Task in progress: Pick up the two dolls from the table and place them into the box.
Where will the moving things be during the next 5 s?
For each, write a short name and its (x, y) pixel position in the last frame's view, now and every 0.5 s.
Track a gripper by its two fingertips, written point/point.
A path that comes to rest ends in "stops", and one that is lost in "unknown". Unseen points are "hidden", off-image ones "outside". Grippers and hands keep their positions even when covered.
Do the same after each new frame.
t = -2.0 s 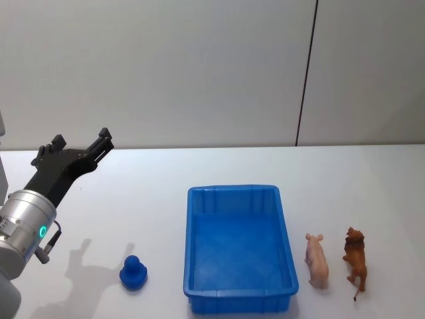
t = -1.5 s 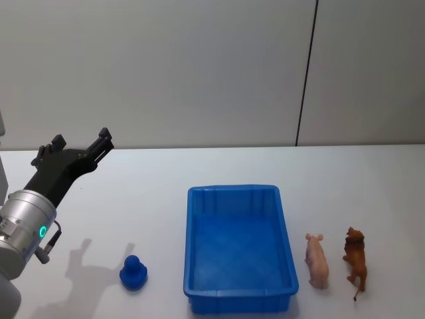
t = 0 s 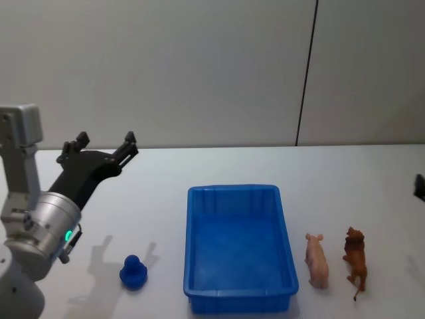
brown toy lion: (355, 258) (355, 258) (355, 258) (355, 258) (355, 258) (355, 258) (355, 258) (355, 258) (353, 255) (351, 249) (350, 223)
robot's left gripper: (85, 134)/(130, 135) (120, 132)/(165, 141) (159, 133)/(202, 150) (178, 134)/(221, 156) stops
robot's right gripper: (419, 182)/outside (359, 176)/(404, 165) (332, 175)/(377, 161) (338, 180)/(382, 166) (368, 210)/(413, 197) (368, 246)/(411, 232) (351, 260)/(390, 247) (335, 261)/(373, 249) (334, 259)/(360, 251) (340, 256)/(355, 251) (344, 229)/(359, 225)

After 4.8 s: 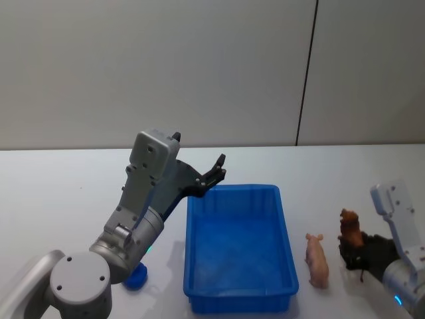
brown toy lion: (353, 239) (345, 201) (317, 175) (280, 173) (224, 257) (222, 259) stops
robot's right gripper: (344, 241)/(359, 237) (336, 206)/(351, 200) (306, 182)/(321, 176) (271, 182)/(284, 174) (226, 204)/(250, 185) (217, 216)/(243, 191) (256, 210)/(283, 186) (317, 216)/(350, 194) (375, 248)/(412, 228) (355, 261)/(390, 238) (333, 262)/(364, 244)

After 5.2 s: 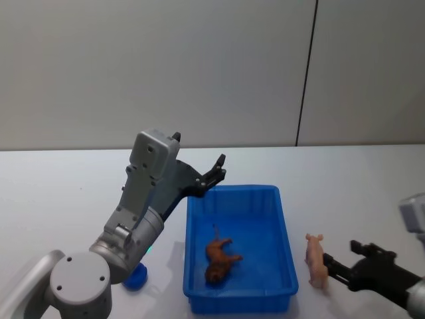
pink toy pig: (317, 261) (317, 261) (317, 261) (317, 261) (317, 261) (317, 261) (319, 250) (320, 239) (324, 217) (310, 183) (281, 173)
robot's right gripper: (326, 261)/(352, 247) (306, 255)/(327, 245) (296, 255)/(330, 238) (300, 259)/(335, 244) (295, 262)/(329, 248) (295, 267)/(330, 255) (294, 267)/(316, 259) (301, 261)/(313, 256) (311, 233)/(324, 228) (297, 199)/(309, 193) (265, 194)/(276, 188)

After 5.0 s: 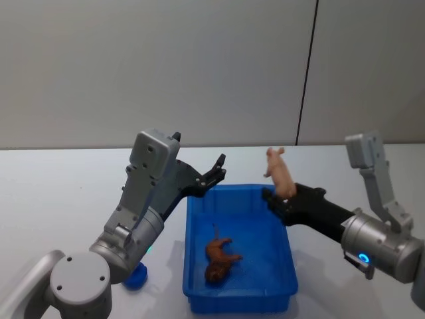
pink toy pig: (281, 173) (244, 261) (245, 278) stops
robot's left gripper: (178, 134)/(221, 156) (178, 134)/(221, 156) (178, 134)/(221, 156) (178, 134)/(221, 156) (177, 137)/(219, 158) (158, 163)/(201, 181) (137, 210)/(180, 224) (116, 256)/(158, 266) (111, 260)/(151, 268) (111, 262)/(149, 270) (112, 262)/(147, 270)
robot's right gripper: (265, 194)/(276, 188) (230, 217)/(248, 206) (225, 224)/(252, 209) (264, 205)/(293, 190) (318, 185)/(352, 173) (379, 168)/(420, 160) outside outside outside outside outside

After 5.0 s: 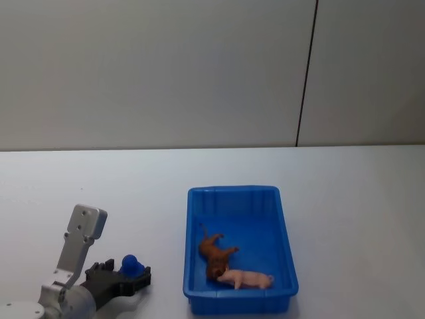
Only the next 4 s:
blue rubber duck: (131, 272) (127, 269) (128, 259) (129, 220) (157, 207) (185, 194) (214, 192) (241, 211) (256, 227)
robot's left gripper: (112, 262)/(147, 270) (117, 261)/(143, 267) (121, 250)/(143, 256) (123, 210)/(143, 215) (149, 179)/(164, 184) (184, 177)/(195, 182) (219, 187)/(227, 193) (245, 195)/(262, 213) (242, 191)/(263, 216)

